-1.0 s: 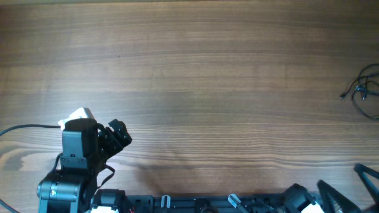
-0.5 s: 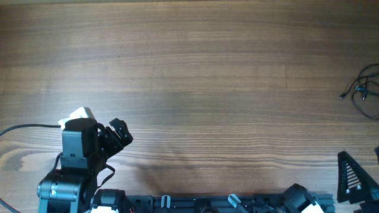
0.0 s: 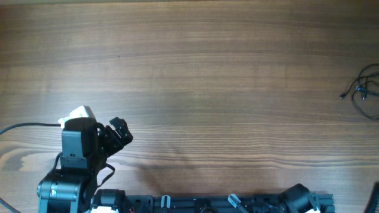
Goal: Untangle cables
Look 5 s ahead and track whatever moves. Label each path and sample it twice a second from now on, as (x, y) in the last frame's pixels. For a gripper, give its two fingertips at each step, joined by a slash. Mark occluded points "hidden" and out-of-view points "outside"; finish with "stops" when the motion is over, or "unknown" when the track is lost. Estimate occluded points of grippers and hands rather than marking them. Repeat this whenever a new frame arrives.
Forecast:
robot's left gripper: (97, 138)/(124, 122) (96, 138)/(124, 122) (96, 138)/(125, 121) (96, 138)/(125, 121) (96, 138)/(125, 121) (96, 137)/(125, 122) (97, 137)/(124, 122) (107, 133)/(134, 120) (105, 114)/(134, 105) (118, 105)/(143, 105) (110, 104)/(135, 106)
robot's right gripper: (378, 177)/outside (362, 207)/outside (325, 146)/(377, 137) (277, 111)/(312, 100) (264, 112)/(292, 107) stops

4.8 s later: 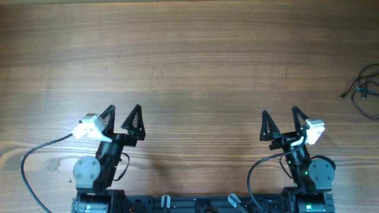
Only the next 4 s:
robot's left gripper: (113, 105)/(138, 106) (106, 104)/(132, 108) (111, 112)/(137, 113) (113, 119)/(141, 119) (117, 123)/(144, 122) (113, 119)/(141, 119) stops

